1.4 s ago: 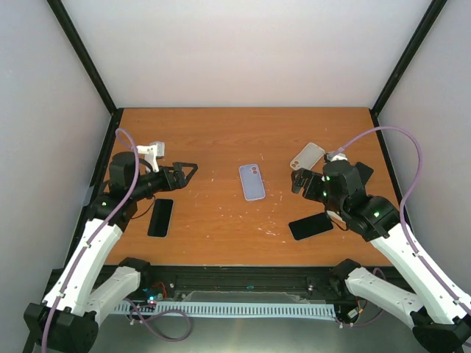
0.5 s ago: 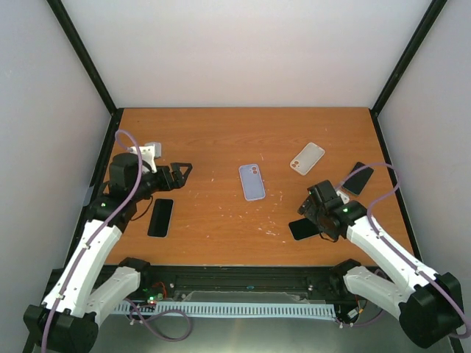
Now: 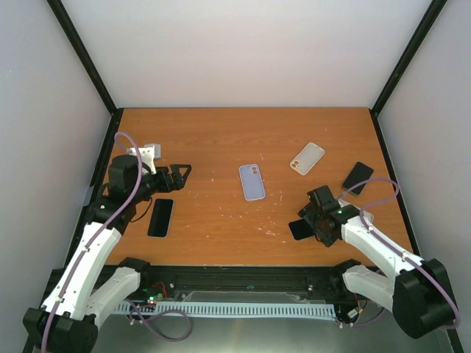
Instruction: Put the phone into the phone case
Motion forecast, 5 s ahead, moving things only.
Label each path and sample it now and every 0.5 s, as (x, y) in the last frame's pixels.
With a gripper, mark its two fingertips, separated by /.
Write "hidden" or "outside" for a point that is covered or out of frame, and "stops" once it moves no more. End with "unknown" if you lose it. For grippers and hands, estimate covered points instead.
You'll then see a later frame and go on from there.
lavender phone case: (252, 182) (252, 182) (252, 182) (252, 182) (252, 182) (252, 182) (251, 183) (250, 187) (249, 194) (247, 202) (246, 207)
black smartphone: (311, 227) (311, 227) (311, 227) (311, 227) (311, 227) (312, 227) (312, 227) (307, 226) (296, 222) (285, 217) (272, 213)
robot's left gripper: (168, 169)/(190, 167) (168, 171)/(191, 167) (168, 171)/(191, 168) (183, 173)/(201, 165) (216, 174)/(230, 168) (231, 172)/(243, 167) (238, 170)/(242, 169) (237, 175)/(238, 175) (239, 179)/(239, 179) (234, 194)/(236, 193) (228, 193)/(244, 188)
robot's right gripper: (305, 214)/(324, 235) (305, 215)/(321, 236) (306, 216)/(321, 237) (307, 216)/(320, 235) (307, 217)/(320, 233) (307, 218)/(321, 233) (307, 218)/(322, 233) (306, 218)/(321, 232) (302, 214)/(319, 226) (285, 209)/(303, 218) (264, 207)/(282, 212)

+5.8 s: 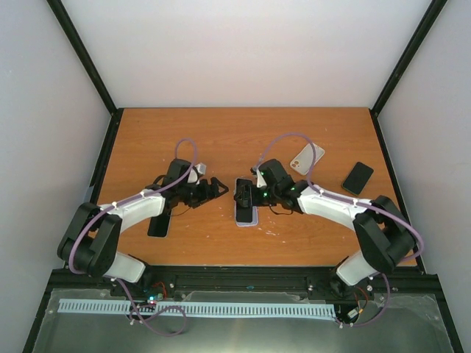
robot's left gripper: (211, 197)/(227, 189) (212, 200)/(227, 192) (212, 200)/(227, 192) (215, 201)/(226, 195) (224, 200)/(232, 196) (231, 202)/(237, 200) (236, 199)/(239, 198) (235, 201)/(242, 198) (235, 204)/(238, 203) (235, 205)/(238, 204) (233, 210)/(237, 208)
robot's right gripper: (235, 198)/(251, 198) (234, 201)/(250, 199) (235, 203)/(253, 202) (237, 200)/(257, 201) (254, 203)/(263, 204) (252, 206)/(261, 208) (248, 206)/(256, 207) stops

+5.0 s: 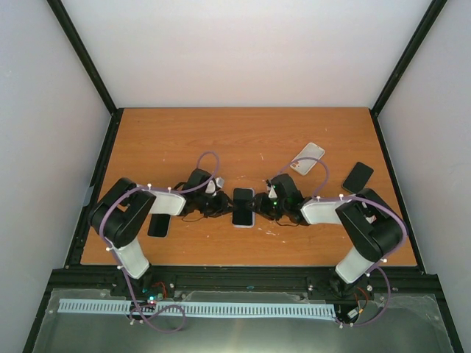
lavender phone case: (244, 207) (244, 207) (241, 207) (238, 205) (237, 206) (235, 205) (233, 205) (234, 205) (234, 204) (233, 197) (230, 187)
black smartphone: (243, 207) (243, 207) (240, 206) (237, 205) (236, 206) (233, 205) (232, 205) (232, 205) (233, 204) (232, 197) (230, 187)
robot's left gripper: (233, 210)/(237, 208) (233, 212)/(235, 210) (233, 212)/(234, 211) (229, 215)/(234, 213) (228, 216)/(231, 215) (226, 216)/(231, 214) (225, 216)/(230, 214) (226, 217)/(231, 215) (226, 218)/(233, 215) (212, 190)/(224, 185) (213, 179)/(218, 180)
robot's right gripper: (246, 206)/(254, 210) (247, 209)/(255, 213) (244, 207)/(252, 212) (240, 203)/(247, 208) (240, 205)/(246, 209) (237, 202)/(242, 206) (236, 210)/(240, 212) (237, 212)/(239, 213) (236, 214)/(238, 214) (235, 204)/(236, 205) (237, 200)/(237, 200)

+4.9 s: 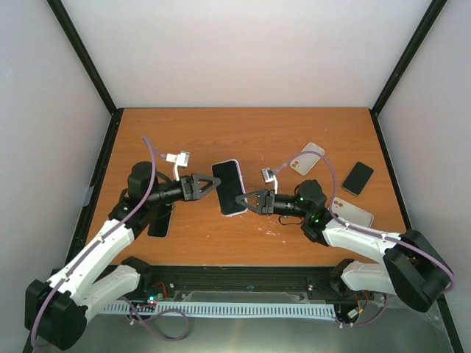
lavender phone case: (230, 188) (230, 185) (227, 193) (227, 194) (229, 192) (233, 183) (235, 177) (235, 182) (235, 191) (234, 199) (235, 203)
black smartphone: (230, 188) (230, 185) (226, 193) (226, 194) (229, 192) (233, 183) (235, 177) (235, 182) (235, 191) (234, 199) (235, 203)
robot's left gripper: (212, 181)/(219, 180) (216, 183)/(214, 183) (214, 179)/(212, 180) (214, 181)/(214, 180) (217, 182)/(217, 180) (220, 193)/(220, 189) (222, 195)/(223, 194) (223, 195)/(224, 194) (222, 184)/(224, 183) (222, 177)/(222, 177) (224, 183)/(225, 183)
robot's right gripper: (236, 199)/(236, 200) (238, 199)/(237, 199) (235, 206)/(234, 207) (234, 208)/(232, 209) (234, 205)/(233, 206) (238, 191)/(238, 191) (236, 190)/(236, 191) (237, 191)/(237, 192) (239, 205)/(240, 204) (240, 212)/(240, 211) (241, 203)/(247, 200)

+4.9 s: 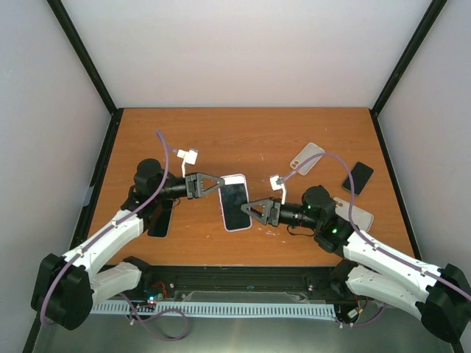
lavender phone case: (235, 202) (233, 205) (232, 208) (237, 203) (248, 193) (252, 187) stops
black smartphone: (235, 202) (233, 205) (232, 208) (237, 203) (248, 193) (252, 187) stops
black smartphone: (160, 218) (160, 218) (160, 218) (160, 218) (160, 218) (160, 218) (160, 218) (162, 218) (166, 219) (171, 225) (173, 228)
robot's left gripper: (224, 181)/(224, 182) (226, 187)/(226, 187) (225, 187)/(226, 187) (215, 175)/(225, 176) (174, 183)/(196, 172) (155, 206)/(174, 190) (148, 209)/(167, 191) (148, 212)/(167, 194) (155, 211)/(171, 191) (169, 215)/(183, 194) (153, 220)/(168, 198)
robot's right gripper: (242, 207)/(246, 205) (238, 192)/(246, 188) (240, 189)/(241, 189) (240, 188)/(242, 188) (257, 178)/(258, 179) (258, 171)/(260, 172) (258, 174)/(265, 178) (269, 168)/(283, 173) (306, 158)/(318, 163) (307, 162)/(316, 167) (310, 166)/(315, 169)

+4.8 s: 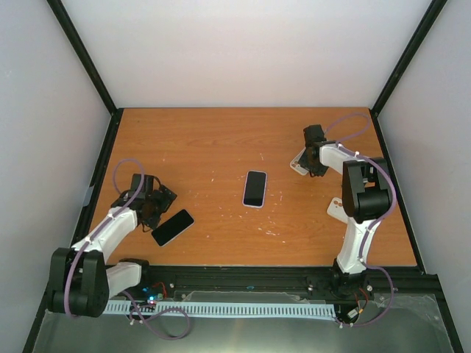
off-white phone case: (308, 159) (308, 159) (302, 156) (294, 154) (264, 184) (248, 222) (246, 231) stops
robot's left gripper: (159, 217)/(174, 196) (144, 225)/(160, 203) (148, 230)/(164, 207) (164, 228)/(178, 205) (175, 222)/(189, 202) (170, 219)/(188, 201) (169, 218)/(187, 201) (171, 219)/(189, 202) (168, 228)/(187, 209) (168, 231)/(187, 213) (174, 233)/(191, 214)
robot's right gripper: (309, 166)/(315, 169) (309, 166)/(314, 168) (311, 168)/(312, 169) (304, 155)/(304, 155) (272, 176)/(273, 176) (255, 211)/(255, 210) (246, 221)/(244, 208) (245, 196)/(258, 192) (236, 225)/(250, 232) (198, 234)/(209, 239) (189, 227)/(198, 231)

